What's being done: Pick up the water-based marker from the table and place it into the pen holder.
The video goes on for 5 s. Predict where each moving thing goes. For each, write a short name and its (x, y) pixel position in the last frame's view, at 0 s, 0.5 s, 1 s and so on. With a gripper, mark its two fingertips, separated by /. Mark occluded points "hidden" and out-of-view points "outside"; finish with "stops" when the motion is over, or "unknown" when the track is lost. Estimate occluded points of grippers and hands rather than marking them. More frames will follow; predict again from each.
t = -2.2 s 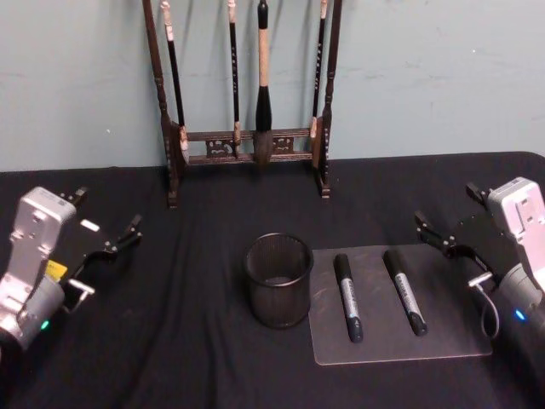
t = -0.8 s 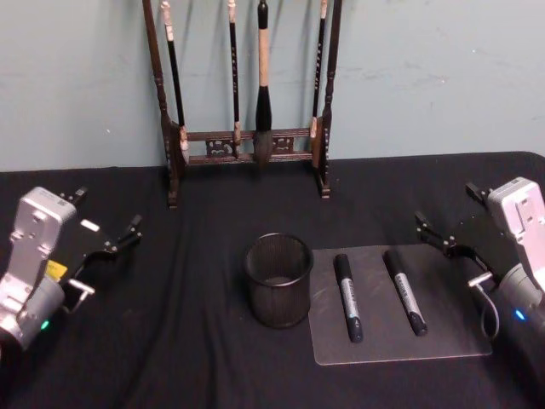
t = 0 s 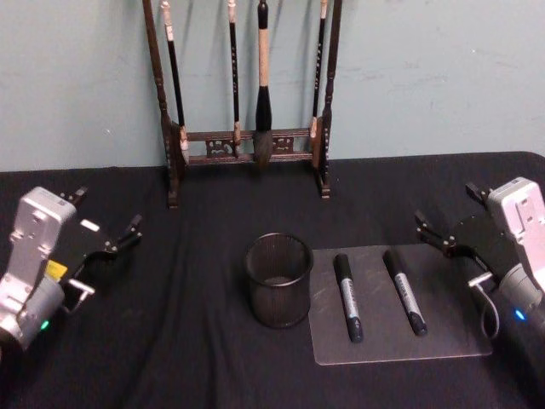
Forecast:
robot's right gripper: (422, 216)/(470, 188) (422, 216)/(470, 188) (422, 216)/(470, 189) (415, 237)/(464, 212) (393, 276)/(437, 252) (381, 288)/(423, 265) (381, 291)/(423, 270) (381, 293)/(422, 272) (385, 290)/(417, 274) (397, 285)/(407, 280) (398, 285)/(407, 280)

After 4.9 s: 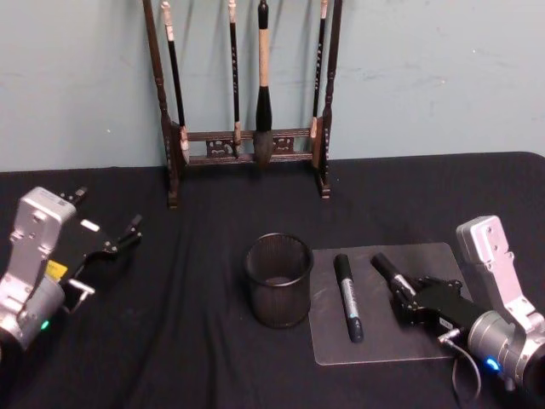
black marker with white label: (407, 290) (407, 275) (393, 252) (368, 222) (324, 210) (289, 215) (272, 222) (265, 221) (262, 218) (263, 230) (270, 272)
robot's right gripper: (398, 285)/(407, 280) (395, 274)/(404, 270) (388, 243)/(397, 238) (362, 217)/(371, 211) (316, 204)/(324, 197) (277, 209)/(286, 201) (259, 217)/(266, 209) (249, 218)/(257, 210) (249, 213)/(257, 205) (247, 214)/(257, 205) (237, 222)/(265, 196)

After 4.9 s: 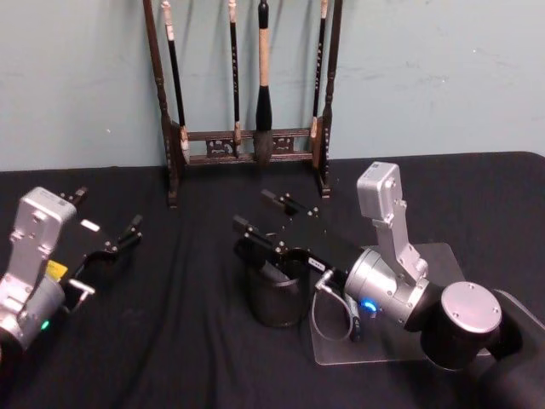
robot's right gripper: (238, 220)/(263, 197) (233, 227)/(270, 193) (255, 225)/(293, 192) (284, 218)/(326, 189) (312, 216)/(356, 191) (332, 225)/(378, 202) (334, 249)/(379, 226) (331, 274)/(374, 251) (329, 286)/(371, 263) (328, 289)/(369, 266) (327, 292)/(368, 269)

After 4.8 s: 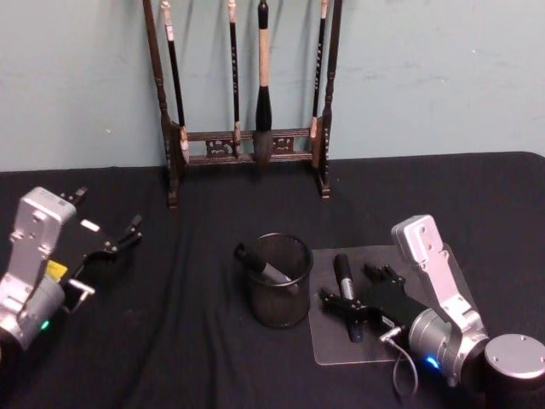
black marker with white label: (348, 297) (348, 297) (350, 297) (356, 295) (358, 279) (356, 259) (344, 233) (322, 218) (295, 216) (274, 216) (267, 222)
robot's right gripper: (327, 292)/(368, 268) (326, 293)/(367, 270) (336, 286)/(357, 274) (343, 283)/(352, 278) (344, 275)/(353, 270) (344, 250)/(354, 244) (330, 219)/(340, 212) (310, 206)/(319, 199) (277, 205)/(286, 197) (258, 206)/(267, 198) (246, 206)/(255, 198)

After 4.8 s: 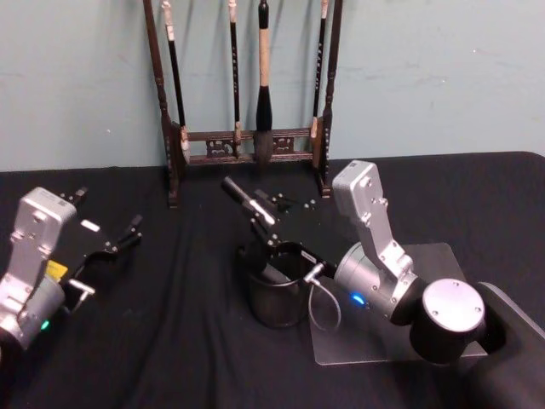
black marker with white label: (264, 216) (272, 232) (280, 248) (284, 254) stops
robot's right gripper: (249, 205)/(258, 197) (246, 206)/(256, 197) (235, 214)/(266, 187) (231, 219)/(271, 184) (243, 218)/(283, 183) (269, 221)/(311, 187) (307, 217)/(350, 188) (332, 220)/(376, 196) (338, 229)/(382, 207) (337, 237)/(380, 215) (337, 237)/(380, 215)

